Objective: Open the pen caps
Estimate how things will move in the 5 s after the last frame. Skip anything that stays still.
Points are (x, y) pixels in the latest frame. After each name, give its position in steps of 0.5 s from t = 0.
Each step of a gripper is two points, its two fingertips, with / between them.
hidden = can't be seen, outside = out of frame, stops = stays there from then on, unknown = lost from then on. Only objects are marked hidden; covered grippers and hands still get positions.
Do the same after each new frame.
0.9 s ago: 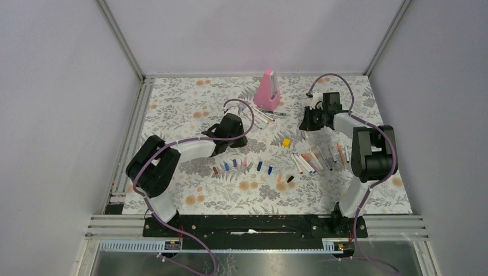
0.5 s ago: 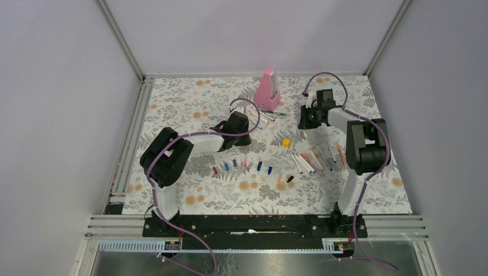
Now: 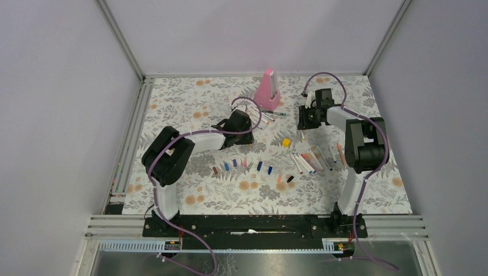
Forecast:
robot's left gripper: (246, 139)/(252, 139) (238, 124)/(253, 123) (208, 116)/(230, 116) (206, 135)/(226, 134) (217, 133)/(237, 130) (228, 125)/(246, 121) (228, 123)/(245, 118) (218, 112)/(235, 108) (199, 118)/(218, 116) (186, 120)/(207, 118) (182, 120)/(204, 118)
robot's right gripper: (298, 129)/(303, 128) (302, 122)/(310, 120) (317, 129)/(336, 118) (305, 146)/(317, 133) (299, 149)/(306, 134) (300, 149)/(309, 135) (305, 147)/(315, 134) (320, 137)/(336, 129) (323, 130)/(342, 125) (324, 131)/(344, 128) (328, 129)/(348, 128)

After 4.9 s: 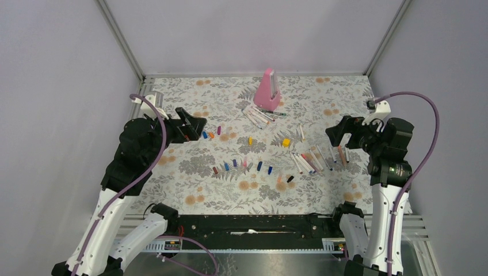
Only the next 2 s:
robot's left gripper: (184, 120)/(205, 118) (177, 118)/(200, 116) stops
robot's right gripper: (327, 129)/(347, 128) (328, 127)/(349, 126) (329, 126)/(350, 124) (331, 122)/(352, 121) (333, 120)/(355, 120)

